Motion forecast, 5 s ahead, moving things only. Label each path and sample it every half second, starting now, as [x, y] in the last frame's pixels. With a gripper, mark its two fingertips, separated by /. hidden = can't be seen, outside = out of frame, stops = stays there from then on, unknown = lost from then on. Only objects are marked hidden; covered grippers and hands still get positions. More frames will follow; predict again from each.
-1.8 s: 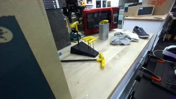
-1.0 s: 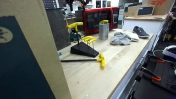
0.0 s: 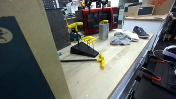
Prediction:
gripper: [90, 13]/[102, 12] [91, 13]/[103, 12] [94, 14]/[105, 13] [98, 17]/[109, 16] [100, 17]/[111, 16] [98, 18]/[108, 17] [96, 16]/[106, 16] [95, 15]/[104, 16] [96, 15]/[104, 16] [97, 16]/[102, 19] [102, 18]/[103, 22]

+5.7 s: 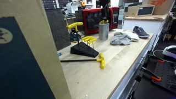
yellow T-handle hex key: [104, 25] [104, 25] [104, 25] [103, 25] [104, 25] [104, 25] [104, 25] [104, 25] [104, 24] [103, 23] [103, 21]
gripper: [107, 17]/[106, 21] [111, 17]/[108, 20] [112, 17]/[108, 20] [111, 18]/[107, 22] [112, 20]/[106, 23] [109, 19]/[102, 21] [109, 21]/[102, 23] [108, 22]/[103, 23] [105, 22]/[103, 23] [105, 22]/[103, 22] [103, 18]/[102, 18]

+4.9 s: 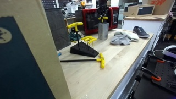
yellow T-handle hex key: [103, 22] [103, 16] [105, 18] [103, 24] [103, 25] [102, 26] stops
gripper: [103, 19]/[102, 19] [104, 11]/[102, 12] [105, 15]/[103, 16] [103, 20]/[102, 21] [103, 22]/[102, 23] [105, 18]/[101, 22] [103, 16]/[97, 19] [103, 21]/[99, 23] [108, 19]/[102, 21] [109, 18]/[102, 20] [107, 18]/[100, 21]

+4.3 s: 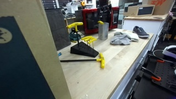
gripper: [109, 17]/[102, 20] [108, 19]/[101, 22] [107, 14]/[99, 17] [108, 16]/[99, 20] [106, 17]/[97, 21] [107, 19]/[99, 23] [107, 20]/[101, 24] [105, 22]/[103, 23] [107, 20]/[101, 24] [106, 21]/[100, 24] [105, 21]/[103, 22]

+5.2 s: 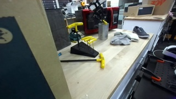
gripper: [105, 21]/[103, 22] [106, 21]/[103, 23] [108, 22]/[103, 26] [107, 23]/[106, 24] [107, 22]/[104, 24] [108, 20]/[102, 25] [108, 21]/[105, 23] [108, 21]/[105, 23] [113, 19]/[106, 23] [118, 18]/[109, 22] [117, 18]/[108, 22]

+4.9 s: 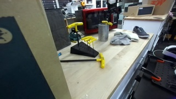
yellow T-handle hex key: [106, 26] [106, 26] [106, 26] [106, 26] [106, 26] [106, 26] [106, 26] [106, 26] [106, 26] [106, 25] [108, 19]
gripper: [117, 19]/[109, 22] [112, 18]/[104, 19] [107, 21]/[99, 21] [107, 18]/[99, 17] [108, 19]/[101, 19] [110, 21]/[104, 22] [111, 22]/[104, 23] [110, 23]/[105, 24] [108, 23]/[107, 24] [108, 22]/[107, 22] [110, 15]/[109, 15]

